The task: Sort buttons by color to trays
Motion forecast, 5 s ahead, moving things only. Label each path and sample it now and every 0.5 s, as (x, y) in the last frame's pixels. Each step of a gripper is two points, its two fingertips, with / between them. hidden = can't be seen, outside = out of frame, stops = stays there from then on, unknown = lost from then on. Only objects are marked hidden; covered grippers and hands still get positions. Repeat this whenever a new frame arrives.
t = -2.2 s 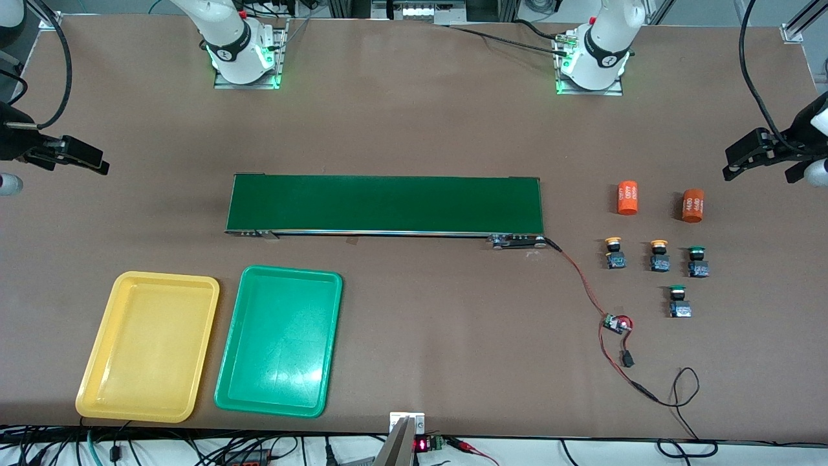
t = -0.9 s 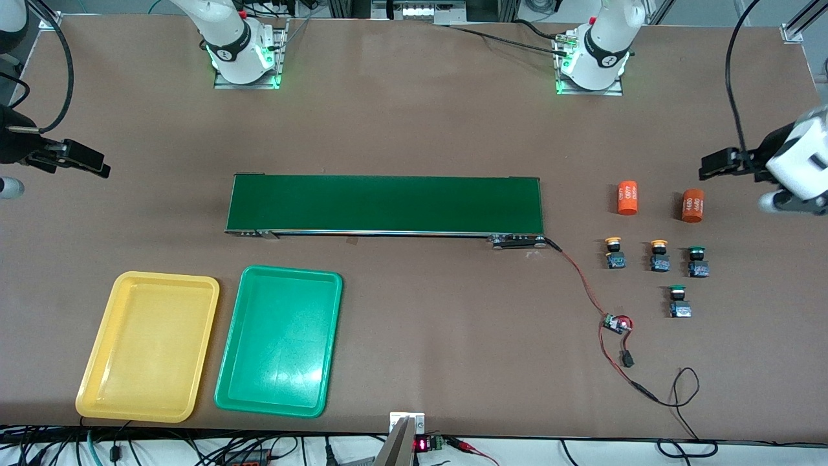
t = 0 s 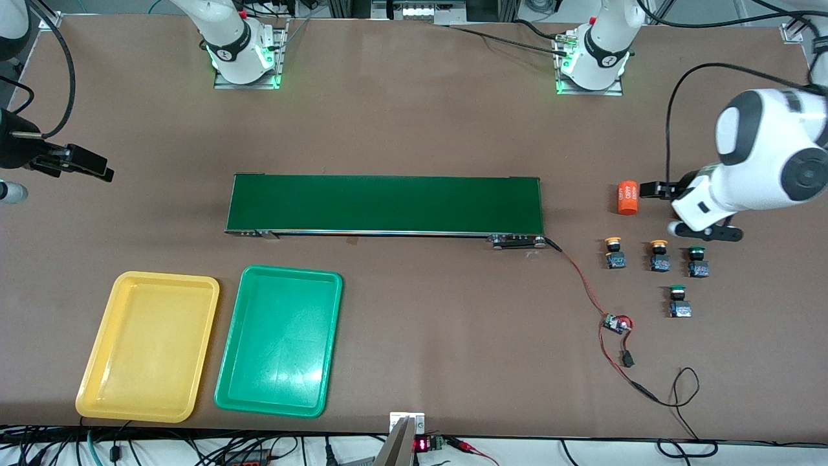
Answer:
orange cylinder: (627, 197) (627, 197) (627, 197) hidden hidden hidden (530, 198) (509, 202) (501, 203) (493, 203) (486, 201)
robot's left gripper: (643, 194)/(682, 197) (616, 208)/(650, 216) (612, 203)/(644, 213) (614, 197)/(644, 206) (619, 198)/(635, 203) (576, 185)/(592, 196) (519, 187)/(529, 203) (505, 194)/(509, 213) (512, 190)/(520, 223) (535, 187)/(560, 216) (561, 205)/(600, 218)

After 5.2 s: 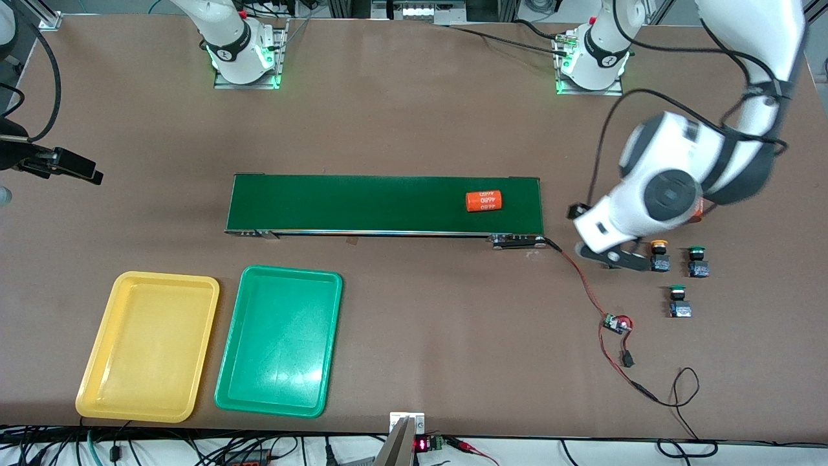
orange cylinder: (484, 201) (475, 201) (468, 201) (460, 201) (453, 201) (445, 201) (437, 201) (429, 201) (422, 201) (414, 201) (406, 200)
yellow push button: hidden hidden hidden (615, 252) hidden hidden hidden (498, 194) (492, 194) (484, 194) (477, 194)
robot's left gripper: (578, 218)/(618, 227) (594, 247)/(631, 253) (603, 262)/(638, 268) (602, 257)/(626, 261) (588, 243)/(604, 246) (528, 213)/(543, 215) (498, 200)/(516, 201) (502, 213)/(539, 212) (572, 236)/(610, 229) (623, 246)/(663, 247) (642, 256)/(679, 262)

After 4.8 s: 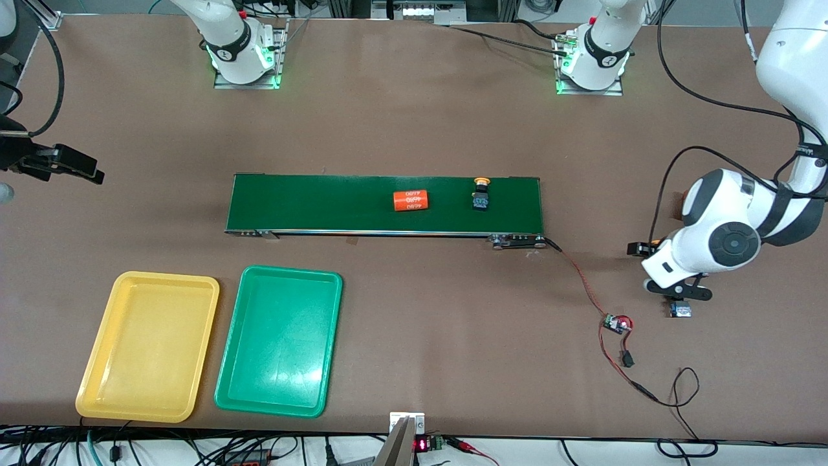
orange cylinder: (410, 201) (403, 200) (395, 200) (388, 199) (380, 199) (373, 199) (365, 199) (357, 199) (349, 199) (341, 199) (334, 199)
yellow push button: (480, 194) (473, 194) (466, 194) (459, 194) (451, 194) (444, 194) (436, 194) (428, 194) (420, 194) (412, 194) (405, 193)
yellow push button: hidden hidden hidden (647, 246) (595, 221) hidden hidden (510, 201) (503, 201) (495, 201) (488, 201)
robot's left gripper: (636, 251)/(674, 257) (645, 260)/(682, 265) (645, 260)/(667, 263) (645, 255)/(660, 258) (588, 229)/(604, 233) (521, 203)/(537, 206) (507, 205)/(522, 207) (501, 208)/(533, 211) (533, 221)/(571, 224) (556, 234)/(595, 239) (601, 246)/(638, 253)
robot's right gripper: (51, 176)/(100, 180) (73, 175)/(120, 177) (81, 172)/(127, 173) (122, 178)/(164, 183) (174, 166)/(213, 176) (200, 171)/(237, 182) (207, 171)/(244, 182) (221, 175)/(257, 188) (236, 174)/(272, 186) (241, 174)/(278, 185) (253, 171)/(289, 181)

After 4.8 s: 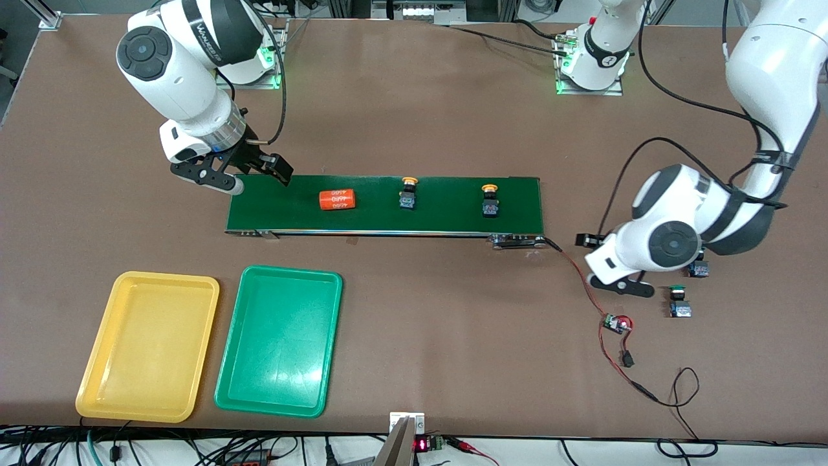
orange cylinder: (336, 199) (328, 199) (322, 199) (314, 199) (306, 199) (299, 199) (291, 199) (282, 199) (275, 198) (267, 198) (259, 198)
orange cylinder: hidden hidden (692, 205) (692, 205) (692, 205) (692, 205) (693, 206) (689, 212) (673, 225) (646, 230) hidden
yellow push button: (408, 193) (400, 193) (392, 193) (384, 193) (377, 193) (370, 193) (362, 193) (354, 193) (347, 192) (341, 191) (334, 189)
yellow push button: (490, 201) (482, 201) (475, 201) (467, 201) (459, 201) (451, 201) (444, 201) (436, 200) (429, 200) (421, 199) (413, 199)
robot's left gripper: (586, 242)/(624, 248) (612, 248)/(650, 258) (646, 248)/(681, 262) (692, 229)/(730, 238) (685, 205)/(717, 211) (680, 204)/(711, 211) (687, 203)/(702, 207) (687, 205)/(702, 211) (668, 210)/(682, 220) (646, 219)/(660, 232) (600, 218)/(611, 235)
robot's right gripper: (248, 172)/(285, 183) (259, 169)/(296, 179) (282, 166)/(318, 174) (286, 177)/(323, 183) (295, 179)/(332, 184) (304, 185)/(340, 187) (313, 188)/(349, 188) (319, 191)/(354, 190) (321, 195)/(356, 194) (317, 206)/(350, 204) (326, 210)/(341, 209)

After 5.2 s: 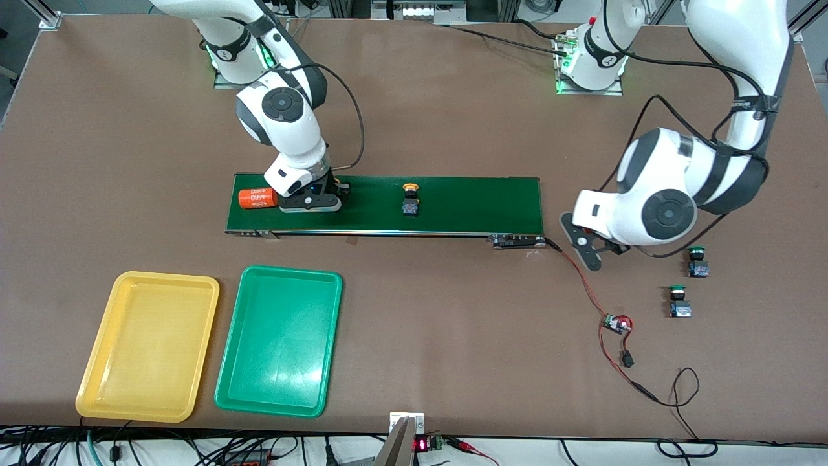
orange cylinder: (256, 198) hidden hidden (235, 197) (227, 199) (209, 207) (193, 215) stops
orange cylinder: hidden hidden (524, 208) hidden hidden hidden (490, 196) (483, 198) (476, 199) (468, 201) (461, 201)
yellow push button: (331, 189) (282, 195) (230, 203) (177, 217) (142, 246) (114, 280) (119, 297) (127, 300) (135, 303) stops
yellow push button: (410, 199) (403, 199) (396, 199) (388, 199) (381, 199) (375, 199) (367, 199) (359, 199) (352, 199) (344, 199) (337, 199)
robot's left gripper: (588, 216)/(598, 233) (548, 201)/(555, 220) (520, 188)/(524, 206) (513, 189)/(516, 207) (511, 184)/(515, 213) (529, 192)/(538, 228) (572, 212)/(601, 237) (638, 248)/(677, 263) (656, 279)/(695, 285) (672, 309)/(706, 306) (665, 309)/(699, 307)
robot's right gripper: (322, 210)/(337, 210) (268, 213)/(285, 215) (211, 226)/(229, 226) (161, 239)/(180, 241) (130, 268)/(148, 267) (101, 302)/(120, 301) (113, 318)/(130, 318) (124, 319)/(146, 319) (117, 316)/(156, 315) (117, 294)/(160, 294) (165, 250)/(206, 253)

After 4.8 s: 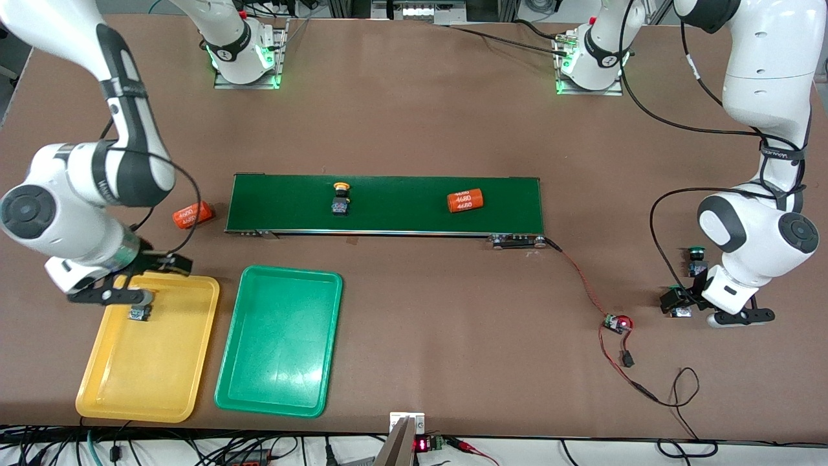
orange cylinder: (464, 201) (458, 201) (450, 199) (443, 199) (436, 199) (428, 199) (421, 199) (412, 199) (405, 199) (397, 199) (389, 200)
yellow push button: (340, 199) (334, 199) (326, 199) (319, 199) (312, 198) (304, 198) (289, 202) (236, 235) (199, 263) (172, 288) (167, 296)
green push button: (679, 302) (679, 302) (679, 301) (670, 293) (660, 285) (611, 255) (545, 218) (495, 203) (474, 197) stops
robot's left gripper: (665, 310)/(698, 307) (664, 308)/(698, 308) (658, 305)/(690, 308) (667, 310)/(683, 312) (656, 299)/(672, 302) (607, 263)/(621, 265) (527, 220)/(542, 222) (481, 204)/(496, 206) (468, 200)/(483, 202) (469, 203)/(495, 207) (483, 205)/(518, 209)
robot's right gripper: (141, 273)/(183, 275) (187, 232)/(226, 237) (245, 217)/(281, 223) (269, 208)/(303, 215) (285, 196)/(320, 201) (290, 197)/(320, 200) (285, 210)/(300, 211) (237, 242)/(254, 244) (193, 276)/(210, 278) (158, 295)/(175, 296) (158, 302)/(175, 303)

